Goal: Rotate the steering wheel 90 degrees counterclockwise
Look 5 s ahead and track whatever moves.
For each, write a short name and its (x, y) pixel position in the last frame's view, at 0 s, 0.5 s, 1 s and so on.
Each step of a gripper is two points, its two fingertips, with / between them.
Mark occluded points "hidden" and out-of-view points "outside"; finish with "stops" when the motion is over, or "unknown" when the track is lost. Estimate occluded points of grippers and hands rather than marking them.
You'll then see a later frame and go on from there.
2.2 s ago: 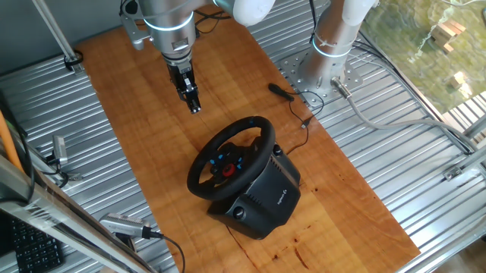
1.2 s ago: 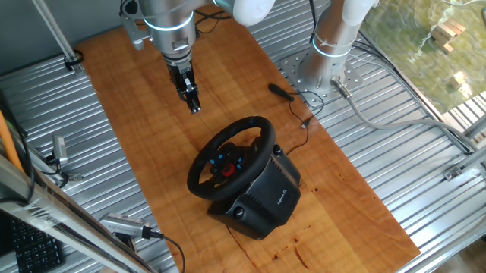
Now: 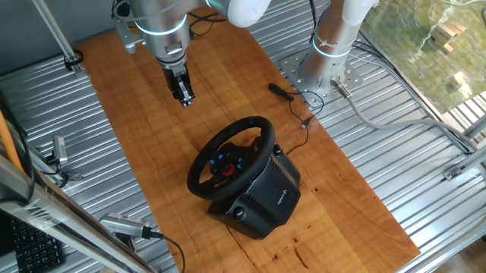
gripper: (186, 107)/(182, 100) (184, 103)/(184, 103) (183, 103)/(183, 103) (184, 103)/(184, 103) (188, 111)/(188, 111) (190, 118)/(190, 118) (191, 127)/(191, 127) (200, 136)/(200, 136) (210, 145)/(210, 145) (214, 149)/(214, 149) (216, 149)/(216, 149)

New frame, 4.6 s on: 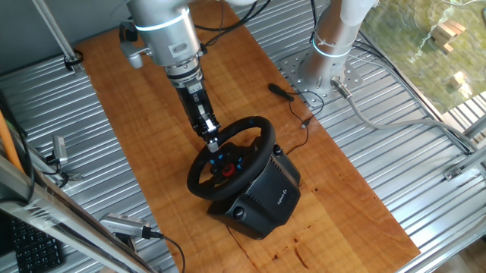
gripper: (215, 149)/(215, 149) (216, 149)/(216, 149) (217, 149)/(217, 149) (216, 150)/(216, 150) (217, 149)/(217, 149) (219, 154)/(219, 154) (224, 162)/(224, 162) (229, 169)/(229, 169) stops

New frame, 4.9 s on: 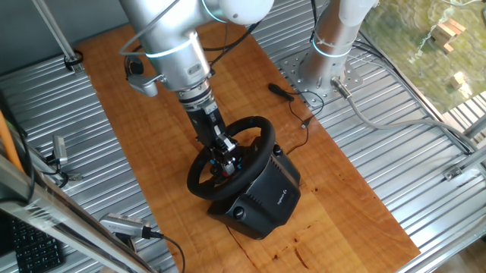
gripper: (231, 172)/(231, 172) (233, 173)/(233, 173) (233, 174)/(233, 174) (235, 176)/(235, 176) (236, 176)/(236, 176) (237, 176)/(237, 176) (238, 176)/(238, 176) (240, 172)/(240, 172) (242, 173)/(242, 173) (244, 172)/(244, 172) (247, 167)/(247, 167)

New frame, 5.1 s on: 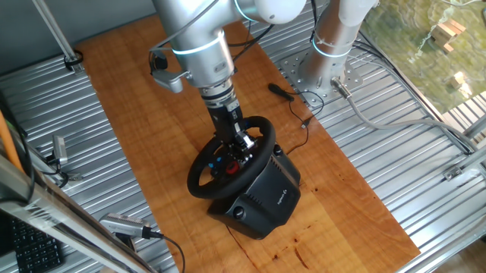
gripper: (247, 167)/(247, 167) (249, 165)/(249, 165) (252, 161)/(252, 161) (254, 158)/(254, 158) (257, 156)/(257, 156) (258, 153)/(258, 153) (260, 151)/(260, 151) (260, 150)/(260, 150) (261, 150)/(261, 150) (261, 147)/(261, 147) (261, 144)/(261, 144)

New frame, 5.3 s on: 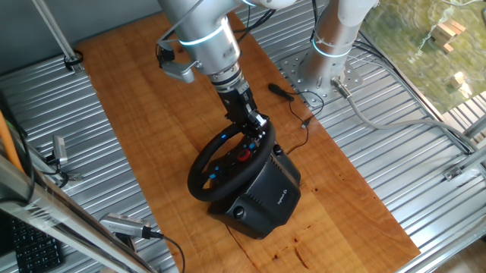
gripper: (260, 144)/(260, 144) (260, 143)/(260, 143) (260, 142)/(260, 142) (260, 141)/(260, 141) (259, 140)/(259, 140) (258, 137)/(258, 137) (258, 136)/(258, 136) stops

